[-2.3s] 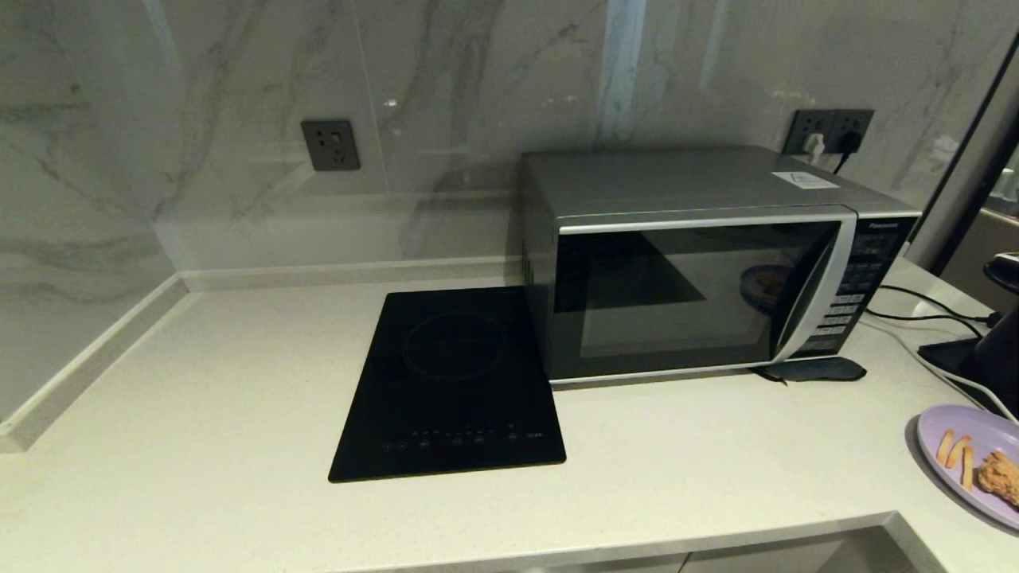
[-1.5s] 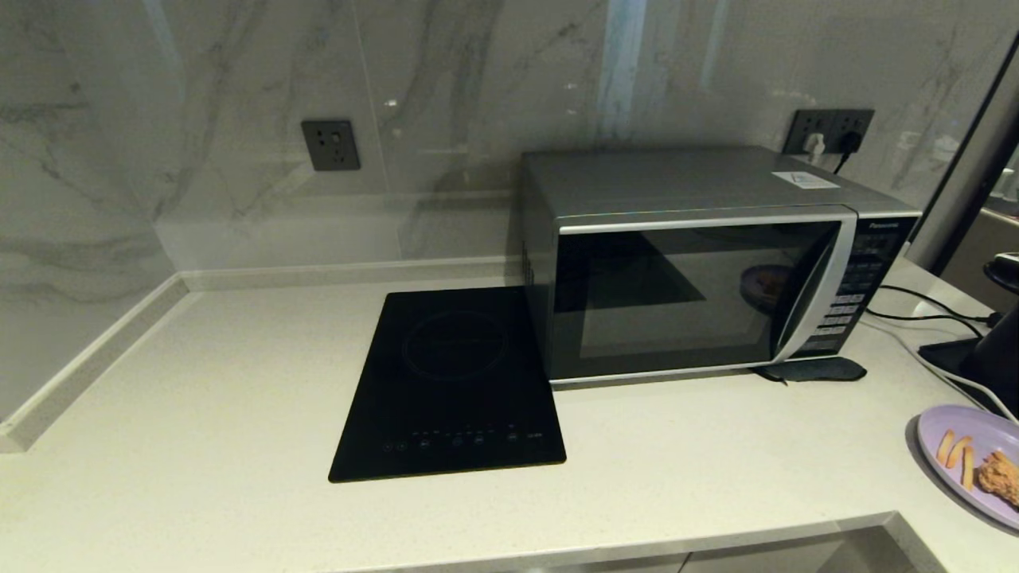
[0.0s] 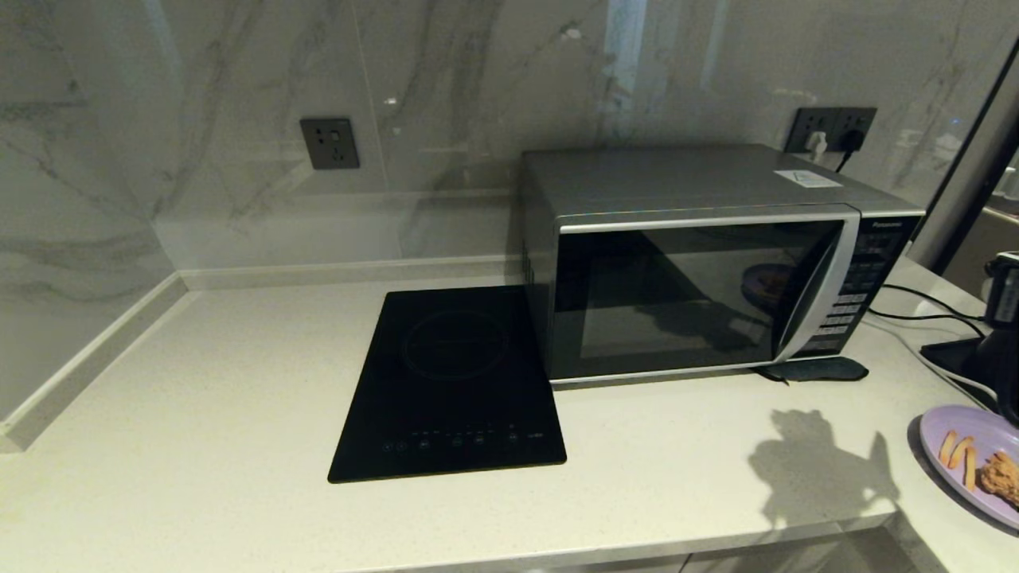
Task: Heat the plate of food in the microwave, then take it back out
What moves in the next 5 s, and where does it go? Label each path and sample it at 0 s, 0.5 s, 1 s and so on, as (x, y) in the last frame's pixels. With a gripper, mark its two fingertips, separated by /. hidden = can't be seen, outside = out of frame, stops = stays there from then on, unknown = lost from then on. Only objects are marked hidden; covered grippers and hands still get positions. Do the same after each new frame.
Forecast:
robot's right gripper: (956, 292)/outside (874, 297)/(973, 311) (838, 293)/(937, 307) (807, 303)/(899, 315) (786, 295)/(872, 306) (789, 293)/(871, 304) (798, 295)/(877, 306) (814, 297)/(854, 302) (832, 301)/(846, 303) (843, 308)/(857, 310) (827, 304)/(883, 310)

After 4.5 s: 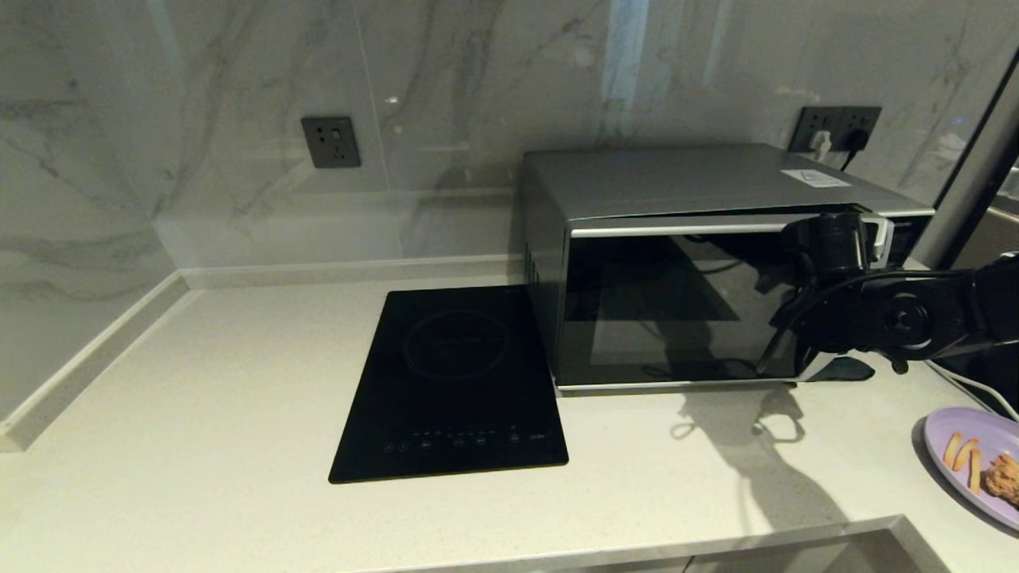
microwave door: (704, 307) (704, 307) (704, 307) (704, 307) (704, 307) (704, 307) (704, 307) (706, 308) (721, 320) (746, 355) (744, 407)
robot's right gripper: (842, 308)/(857, 310) (828, 305)/(881, 311) (812, 281)/(896, 291) (833, 167)/(953, 175) (833, 134)/(896, 134) (804, 194)/(806, 194) (814, 207)/(817, 207) (817, 221)/(819, 221) (838, 240)/(840, 240) (861, 275)/(864, 276) (942, 340)/(945, 341)

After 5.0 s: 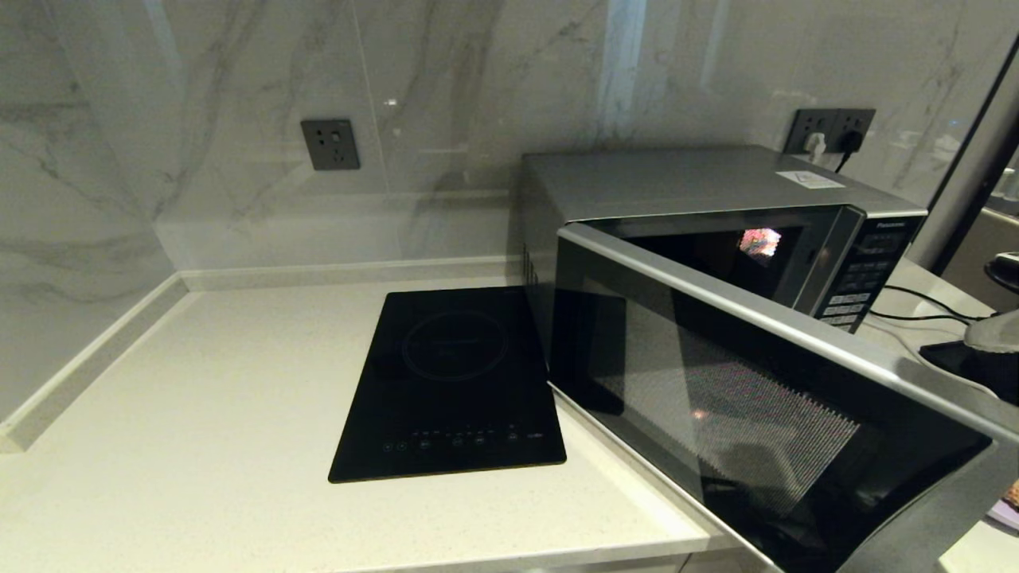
microwave door: (744, 407) (698, 439) (641, 460) (615, 465) stops
robot's right gripper: (942, 340)/(945, 341) (887, 420)/(889, 420) (805, 455)/(808, 454) (716, 471)/(719, 470) (673, 493)/(676, 492) (704, 466)/(707, 465) (809, 410)/(812, 411) (943, 373)/(946, 374) outside outside outside

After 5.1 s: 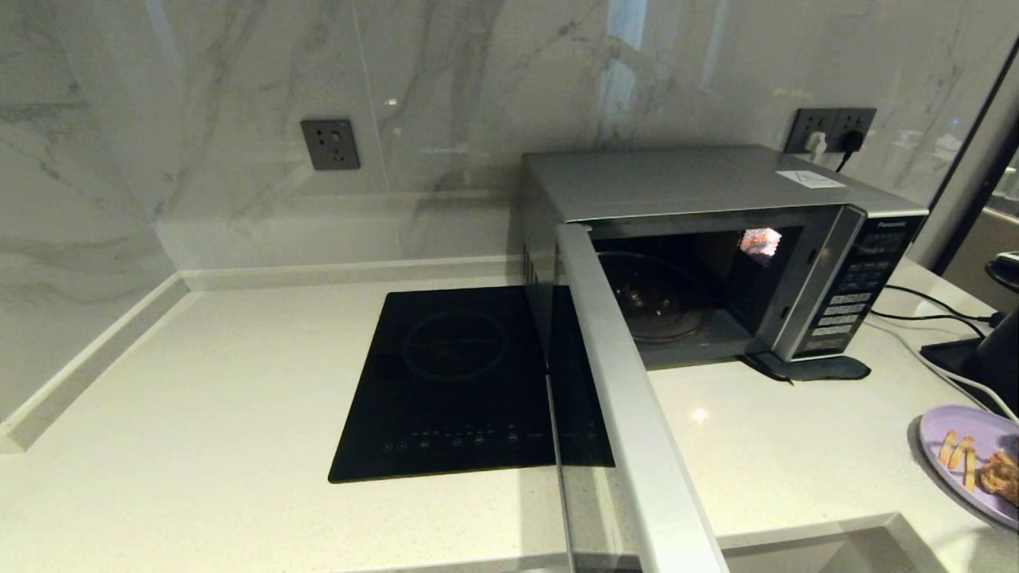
purple plate of food: (1003, 471) (1003, 471) (1003, 471) (1003, 471) (1001, 470) (998, 468) (1005, 470) (1011, 467) (1006, 466) (997, 469) (988, 455)
robot's right gripper: outside outside outside outside outside (1015, 496)/outside outside outside outside outside outside

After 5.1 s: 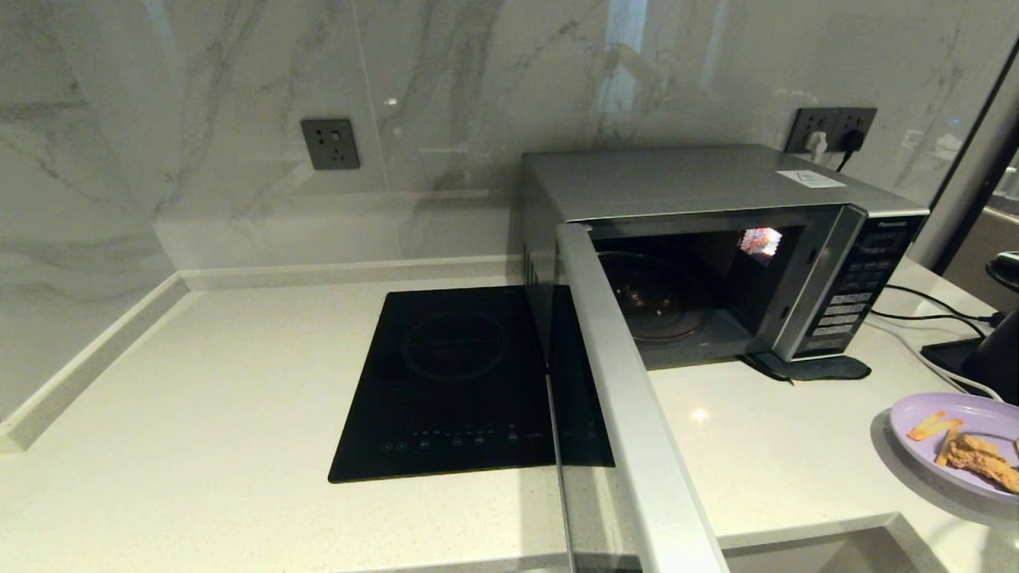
purple plate of food: (986, 450) (975, 425) (941, 404) (871, 391) (783, 357) (731, 327) (703, 306) (673, 288) (656, 296) (648, 304) (648, 304)
robot's right gripper: outside outside (1017, 464)/outside (939, 449)/(941, 451) (846, 409)/(848, 411) (779, 372)/(781, 374) (742, 347)/(743, 349) (705, 323)/(706, 325) (685, 332)/(686, 334) (678, 338)/(679, 339) (678, 340)/(679, 341)

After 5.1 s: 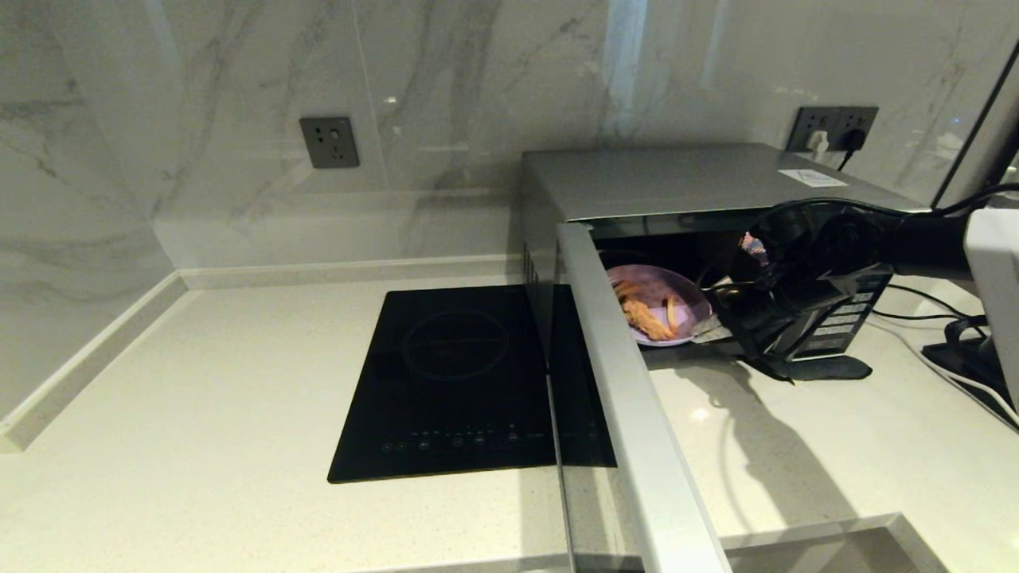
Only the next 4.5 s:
robot's right gripper: (680, 340)/(681, 341) (683, 338)/(684, 339) (675, 326)/(692, 350) (674, 308)/(702, 348) (699, 313)/(738, 365) (795, 322)/(837, 372) (919, 315)/(921, 318) (1006, 378)/(1008, 379) (941, 315)/(941, 317) (719, 289)/(721, 291)

